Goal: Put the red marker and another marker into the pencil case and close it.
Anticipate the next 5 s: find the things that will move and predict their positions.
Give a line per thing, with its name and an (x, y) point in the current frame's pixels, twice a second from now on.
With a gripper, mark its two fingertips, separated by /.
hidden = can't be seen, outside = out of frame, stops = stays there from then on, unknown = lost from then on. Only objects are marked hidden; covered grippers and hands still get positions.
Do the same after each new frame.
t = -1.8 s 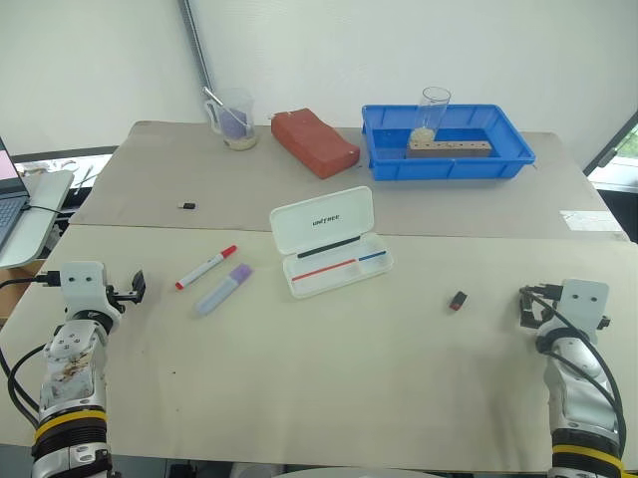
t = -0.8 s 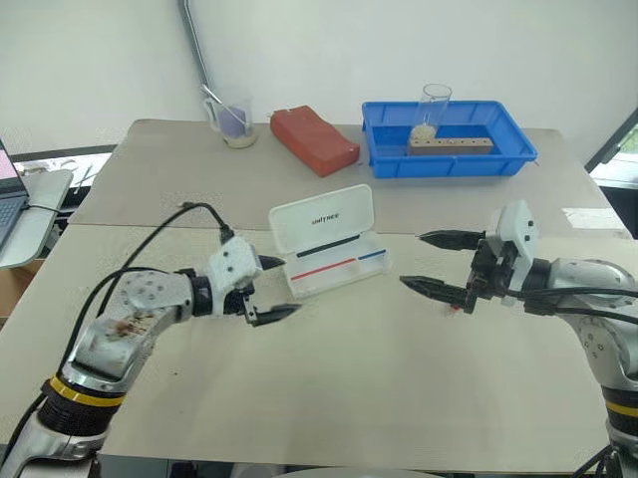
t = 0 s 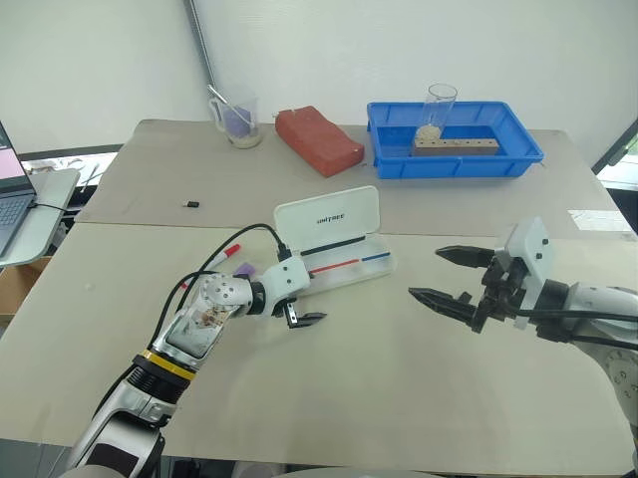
white translucent pencil case: (331, 242) (325, 240) (342, 271) (349, 277) (353, 284) (354, 290) stops
left gripper: (327, 315)/(315, 276) (319, 293)/(316, 287) (313, 322)/(311, 316) (314, 326)/(314, 320) (317, 333)/(317, 327) (320, 340)/(319, 334) (303, 361)/(307, 320) (275, 336)/(269, 295) (245, 299)/(226, 269) (218, 270)/(193, 252) (208, 263)/(196, 255)
right gripper: (408, 290)/(435, 252) (409, 293)/(435, 257) (409, 289)/(433, 249) (412, 321)/(430, 278) (412, 328)/(428, 284) (407, 323)/(423, 278) (405, 320)/(421, 276) (384, 306)/(398, 258) (357, 289)/(370, 235) (334, 273)/(347, 215) (337, 273)/(351, 217)

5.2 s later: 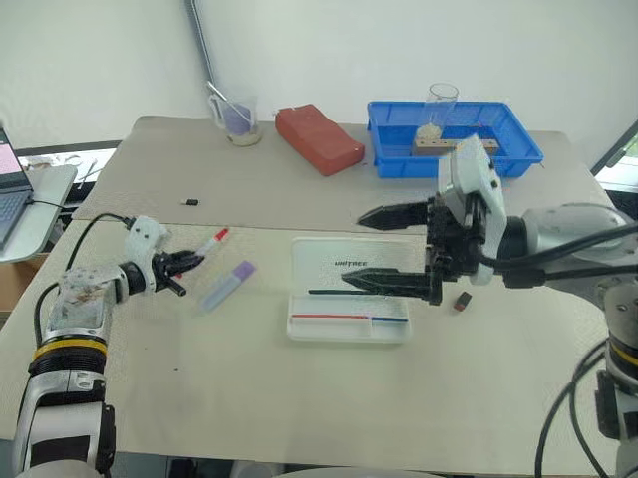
white marker with red cap: (202, 253) (286, 271) (322, 289) (342, 306) (344, 312) stops
purple highlighter marker: (224, 290) (224, 290) (224, 290) (224, 290) (224, 290) (224, 290) (225, 290) (226, 291) (285, 306) (327, 324) (326, 326)
left gripper: (204, 258)/(196, 253) (282, 279)/(278, 268) (316, 295)/(313, 285) (335, 310)/(335, 294) (320, 311)/(318, 285) (273, 299)/(257, 269) (248, 290)/(227, 267) (241, 289)/(230, 279) (303, 316)/(301, 295) (340, 335)/(339, 314) (337, 347)/(339, 302)
right gripper: (341, 277)/(356, 221) (378, 311)/(395, 261) (388, 319)/(406, 272) (392, 320)/(412, 274) (385, 319)/(405, 271) (366, 316)/(382, 265) (349, 309)/(361, 253) (347, 308)/(358, 252) (382, 323)/(397, 275) (390, 325)/(409, 277) (390, 325)/(410, 279)

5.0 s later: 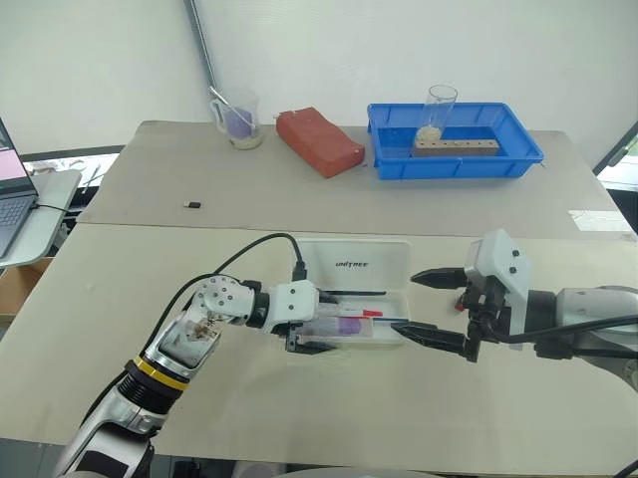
small black and red eraser: (459, 301) (459, 301) (459, 301) (461, 302) (454, 295) (398, 313) (389, 323) (389, 331) stops
left gripper: (337, 347)/(339, 302) (303, 333)/(307, 284) (328, 309)/(330, 251) (334, 309)/(334, 248) (333, 310)/(333, 249) (317, 343)/(322, 283) (314, 353)/(319, 292) (314, 353)/(319, 292) (285, 254)/(269, 211) (287, 208)/(286, 204) (299, 231)/(297, 227)
right gripper: (390, 325)/(410, 279) (425, 311)/(452, 279) (436, 295)/(465, 278) (442, 301)/(463, 291) (440, 292)/(452, 287) (388, 316)/(390, 310) (381, 327)/(379, 321) (385, 339)/(386, 307) (378, 291)/(396, 248) (380, 280)/(404, 235) (394, 271)/(422, 229)

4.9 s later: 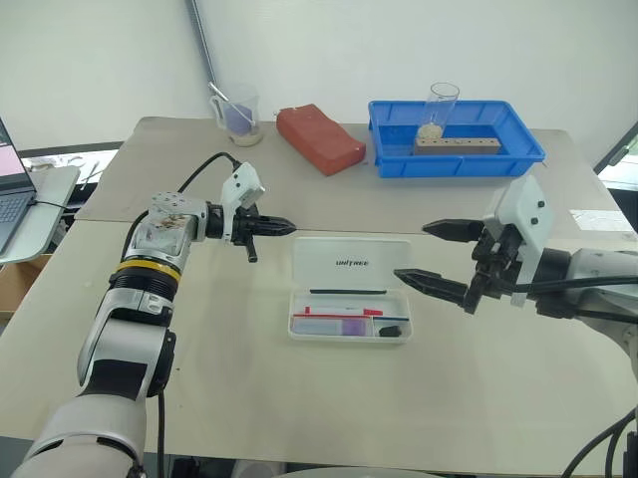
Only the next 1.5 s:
white translucent pencil case: (349, 290) (351, 293) (350, 312) (352, 314)
left gripper: (297, 229)/(295, 225) (305, 240)/(303, 236) (315, 286)/(313, 282) (321, 311)/(320, 306)
right gripper: (393, 271)/(422, 228) (397, 274)/(424, 231) (395, 287)/(418, 242) (395, 333)/(410, 287)

